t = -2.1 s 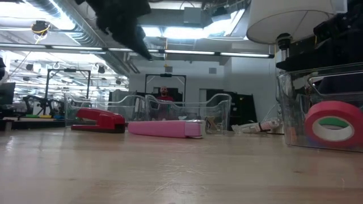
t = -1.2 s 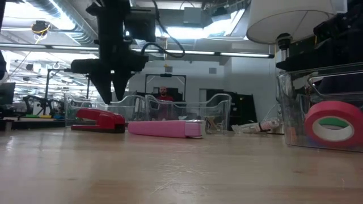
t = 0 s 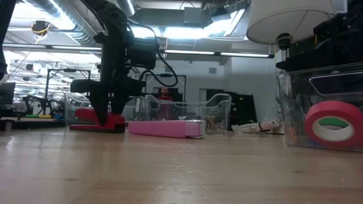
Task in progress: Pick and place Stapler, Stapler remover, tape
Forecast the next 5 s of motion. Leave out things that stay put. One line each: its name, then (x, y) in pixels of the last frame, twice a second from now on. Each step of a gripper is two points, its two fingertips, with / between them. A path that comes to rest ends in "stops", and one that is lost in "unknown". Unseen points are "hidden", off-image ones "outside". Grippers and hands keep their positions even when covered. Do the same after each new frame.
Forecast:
red stapler: (99, 121) (100, 118) (114, 98) (123, 76) (122, 60) (116, 72) (112, 95) (109, 111) (110, 115) (111, 118) (111, 118)
robot's left gripper: (114, 125)/(103, 126) (118, 120)/(106, 122) (130, 93)/(121, 93) (138, 63)/(133, 62) (135, 40)/(133, 40) (127, 58)/(128, 61) (123, 89)/(122, 93) (123, 104)/(121, 108) (123, 104)/(122, 109) (125, 99)/(125, 103) (137, 71)/(137, 73)

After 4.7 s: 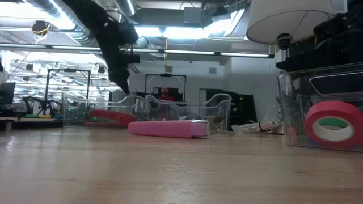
pink and white stapler: (168, 129) (168, 129) (168, 129) (169, 129) (169, 129) (174, 126) (179, 122) (182, 120) stops
robot's left gripper: (127, 89)/(127, 93) (150, 53)/(149, 55) (166, 55)/(160, 57) (170, 96)/(163, 100) (174, 113)/(168, 119) (170, 127)/(168, 131) (169, 116)/(167, 118) (165, 72)/(165, 72) (177, 69)/(174, 68) (183, 68)/(179, 68) (181, 73)/(178, 73)

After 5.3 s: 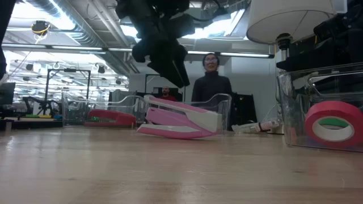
pink and white stapler: (180, 119) (180, 119) (180, 119) (181, 108) (182, 94) (183, 80) (179, 70) (172, 61) (161, 60) (147, 63) (133, 66)
robot's left gripper: (187, 84)/(181, 87) (190, 90)/(182, 92) (186, 108)/(177, 109) (179, 126)/(172, 128) (178, 125)/(173, 127) (185, 91)/(181, 92) (184, 58)/(182, 57) (176, 56)/(174, 56) (161, 68)/(161, 68) (145, 72)/(145, 73) (132, 69)/(133, 69)

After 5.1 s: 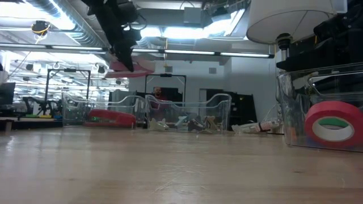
pink and white stapler: (130, 66) (121, 80) (110, 94) (101, 107) (103, 112) (103, 117) stops
robot's left gripper: (130, 70)/(131, 70) (121, 83)/(123, 83) (111, 94)/(111, 96) (101, 106)/(100, 108) (105, 105)/(103, 107) (108, 101)/(107, 105) (110, 101)/(112, 104) (152, 75)/(152, 73) (167, 71)/(164, 67) (145, 105)/(139, 97) (102, 118)/(90, 111)

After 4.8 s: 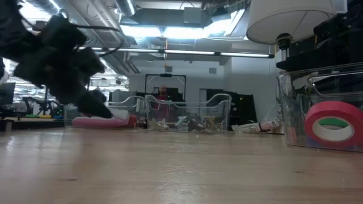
robot's left gripper: (114, 116)/(103, 109) (108, 101)/(95, 93) (100, 81)/(86, 69) (93, 61)/(77, 51) (93, 44)/(79, 31) stops

